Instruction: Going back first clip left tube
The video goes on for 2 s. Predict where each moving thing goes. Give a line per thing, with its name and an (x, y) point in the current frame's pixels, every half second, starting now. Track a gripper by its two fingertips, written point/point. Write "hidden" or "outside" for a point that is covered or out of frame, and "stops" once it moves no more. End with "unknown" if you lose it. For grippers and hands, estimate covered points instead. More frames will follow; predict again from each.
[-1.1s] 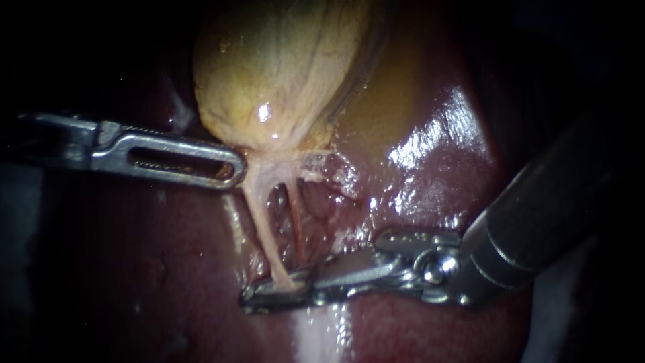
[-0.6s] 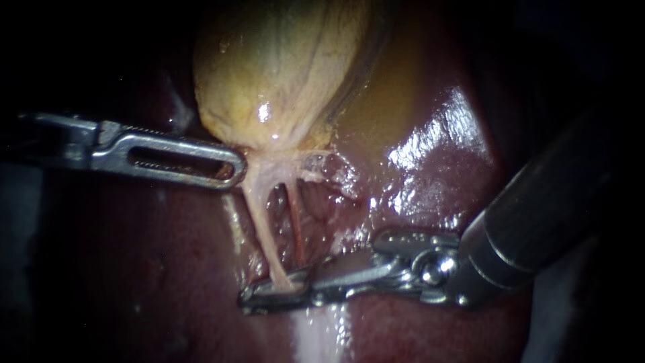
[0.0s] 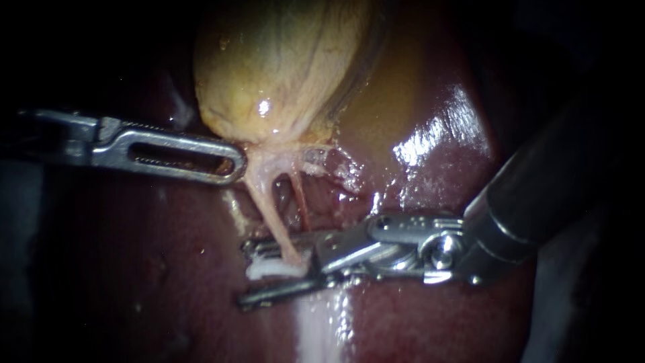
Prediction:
left gripper: (245, 162)/(242, 169) (245, 162)/(241, 169) (243, 162)/(240, 169) (244, 163)/(241, 170) (260, 167)/(257, 174)
right gripper: (243, 245)/(240, 302) (268, 232)/(264, 288) (326, 209)/(325, 269) (374, 179)/(376, 245) (381, 173)/(383, 242)

